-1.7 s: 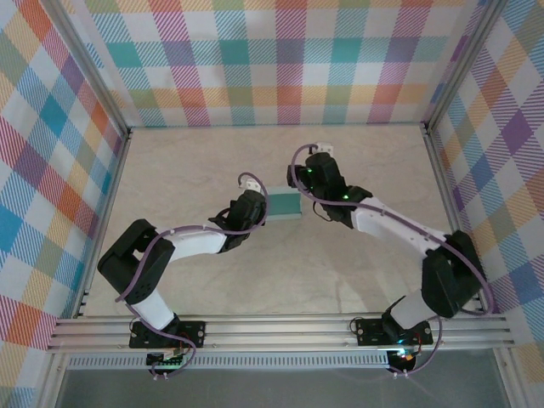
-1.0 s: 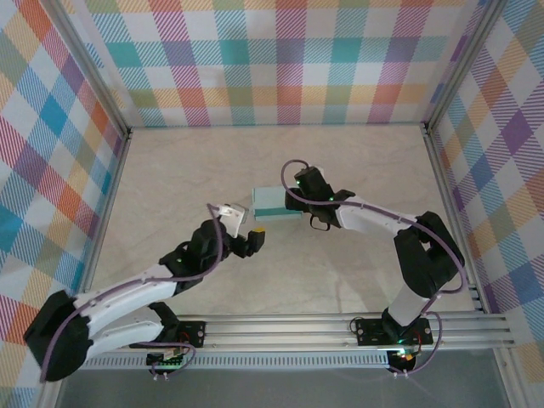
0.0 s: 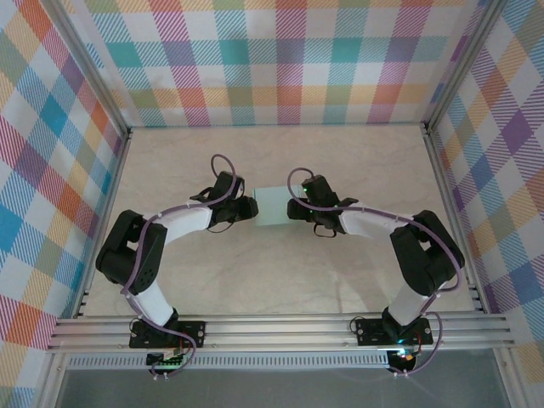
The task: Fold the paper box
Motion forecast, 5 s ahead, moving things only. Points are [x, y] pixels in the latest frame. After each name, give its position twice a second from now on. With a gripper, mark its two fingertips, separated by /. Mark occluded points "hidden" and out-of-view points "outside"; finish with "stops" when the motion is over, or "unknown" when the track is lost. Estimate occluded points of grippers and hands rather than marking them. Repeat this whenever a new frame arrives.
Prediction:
light teal paper box: [279, 206] [279, 206] [279, 206] [277, 203] [281, 190] [284, 191] [286, 191] [287, 191] [287, 192] [285, 193] [280, 214]
robot's left gripper: [247, 211]/[255, 209] [249, 210]/[254, 208] [247, 209]/[252, 207] [235, 213]/[247, 210] [232, 200]/[258, 216] [252, 201]/[266, 223] [261, 191]/[271, 206] [264, 195]/[270, 203] [265, 197]/[269, 204] [261, 201]/[266, 210] [257, 220]/[262, 230]
robot's right gripper: [294, 208]/[313, 209] [299, 198]/[315, 205] [291, 203]/[301, 211] [292, 200]/[298, 206] [298, 189]/[303, 196] [306, 183]/[310, 190] [306, 190]/[310, 197] [306, 190]/[310, 196] [306, 190]/[311, 198] [314, 185]/[325, 196] [325, 196]/[345, 187]

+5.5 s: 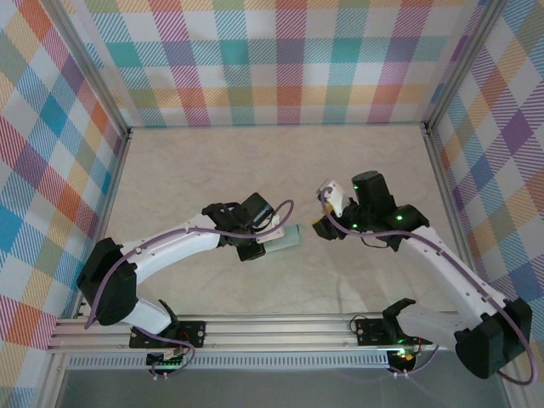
robot's left gripper: [253, 239]/[257, 250] [254, 238]/[258, 249] [255, 238]/[259, 249] [259, 236]/[264, 247] [261, 237]/[266, 247] [262, 237]/[267, 248] [264, 232]/[268, 243] [262, 229]/[273, 252] [250, 207]/[273, 229] [242, 226]/[255, 232] [250, 222]/[258, 225]
robot's right gripper: [314, 223]/[323, 212] [303, 226]/[307, 219] [303, 224]/[303, 224] [303, 218]/[304, 218] [306, 217]/[306, 217] stops

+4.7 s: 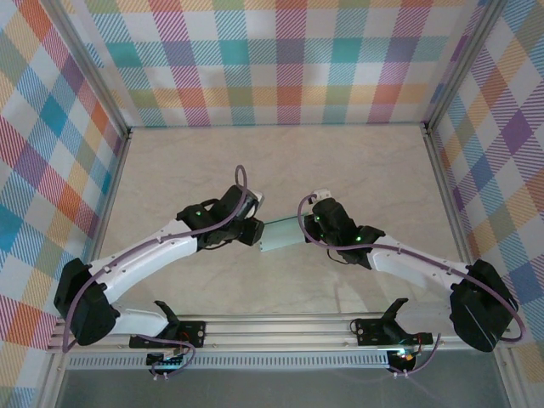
robot's left gripper: [248, 224]/[258, 228] [252, 223]/[258, 226] [255, 228]/[256, 228] [257, 225]/[257, 225] [259, 224]/[259, 224] [259, 222]/[259, 222] [259, 221]/[259, 221] [259, 225]/[259, 225] [260, 224]/[261, 225] [252, 227]/[268, 229] [245, 230]/[274, 235]
robot's right gripper: [308, 218]/[309, 218] [309, 218]/[309, 218] [309, 218]/[309, 218] [309, 219]/[309, 219] [310, 219]/[310, 219] [310, 219]/[310, 219] [310, 219]/[310, 219] [307, 226]/[312, 224] [303, 213]/[326, 209] [298, 214]/[319, 213] [297, 213]/[317, 214]

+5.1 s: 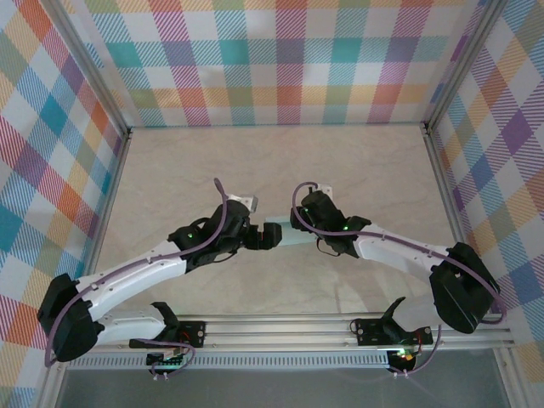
robot's left gripper: [249, 228]/[277, 230] [261, 225]/[274, 220] [263, 228]/[272, 224] [264, 227]/[272, 224] [264, 228]/[272, 224] [264, 228]/[272, 224] [264, 228]/[272, 225] [261, 226]/[277, 220] [252, 212]/[263, 207] [261, 219]/[264, 217] [258, 220]/[265, 216]
robot's right gripper: [297, 213]/[317, 213] [295, 213]/[315, 213] [297, 212]/[316, 214] [309, 216]/[318, 220] [308, 214]/[321, 220] [315, 212]/[316, 213] [310, 209]/[318, 215] stops

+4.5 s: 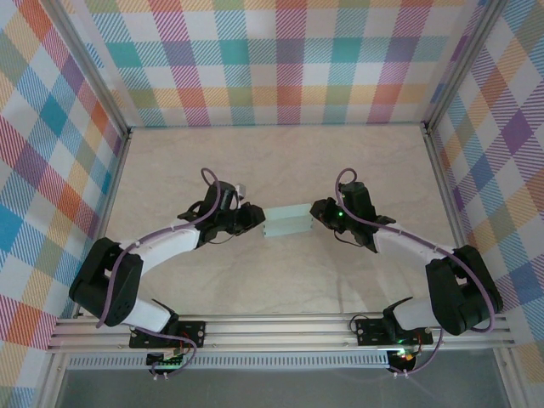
light teal paper box: [287, 220] [288, 220] [288, 219] [288, 219] [288, 219] [290, 219] [293, 240] [293, 245] [294, 240] [296, 234] [295, 228]
robot's left gripper: [261, 219]/[264, 217] [258, 221]/[265, 216] [251, 196]/[275, 192] [291, 185]/[302, 208] [302, 205]/[304, 216] [306, 211]/[307, 223] [307, 226]/[307, 238] [279, 198]/[296, 210] [265, 235]/[279, 230] [271, 220]/[283, 215] [259, 204]/[277, 199]
robot's right gripper: [311, 210]/[314, 212] [310, 209]/[315, 213] [309, 197]/[326, 206] [334, 205]/[354, 217] [344, 214]/[364, 227] [342, 216]/[362, 228] [341, 216]/[362, 228] [325, 224]/[345, 232] [311, 230]/[324, 237] [308, 221]/[319, 227] [305, 196]/[324, 204]

